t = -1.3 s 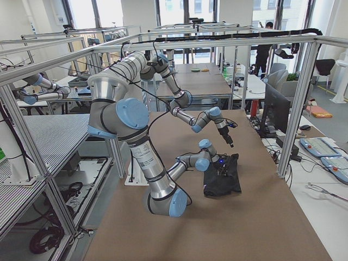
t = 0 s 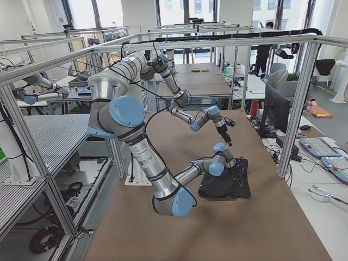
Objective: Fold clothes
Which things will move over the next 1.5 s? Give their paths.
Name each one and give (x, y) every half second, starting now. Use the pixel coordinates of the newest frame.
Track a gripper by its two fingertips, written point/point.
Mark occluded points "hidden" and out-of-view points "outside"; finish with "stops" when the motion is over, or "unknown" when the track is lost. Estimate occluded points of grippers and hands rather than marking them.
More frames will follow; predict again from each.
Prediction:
left gripper: (229, 146)/(232, 145) (225, 135)/(227, 135) (220, 121)/(222, 120) (214, 103)/(217, 102)
right gripper: (240, 187)/(243, 185) (247, 205)/(250, 204) (256, 229)/(261, 228) (268, 257)/(275, 257)

